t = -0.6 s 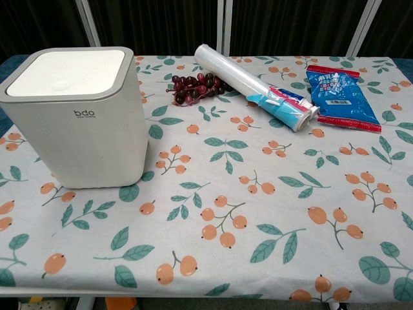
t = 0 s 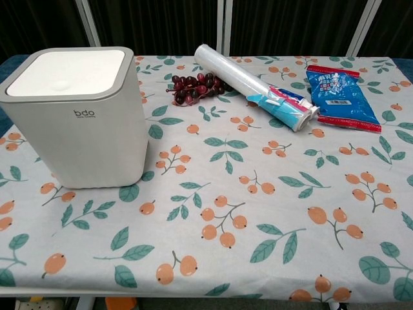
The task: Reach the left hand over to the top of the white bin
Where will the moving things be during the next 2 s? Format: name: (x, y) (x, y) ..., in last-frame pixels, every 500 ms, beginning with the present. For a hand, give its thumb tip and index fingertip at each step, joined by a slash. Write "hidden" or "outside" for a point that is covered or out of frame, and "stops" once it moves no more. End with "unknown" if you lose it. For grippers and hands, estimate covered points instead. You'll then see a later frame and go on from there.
white bin lid: (67, 73) (67, 73) (67, 73) (75, 73) (70, 49)
black left robot hand: outside outside (13, 132)/(74, 56) (29, 153)/(91, 85) outside

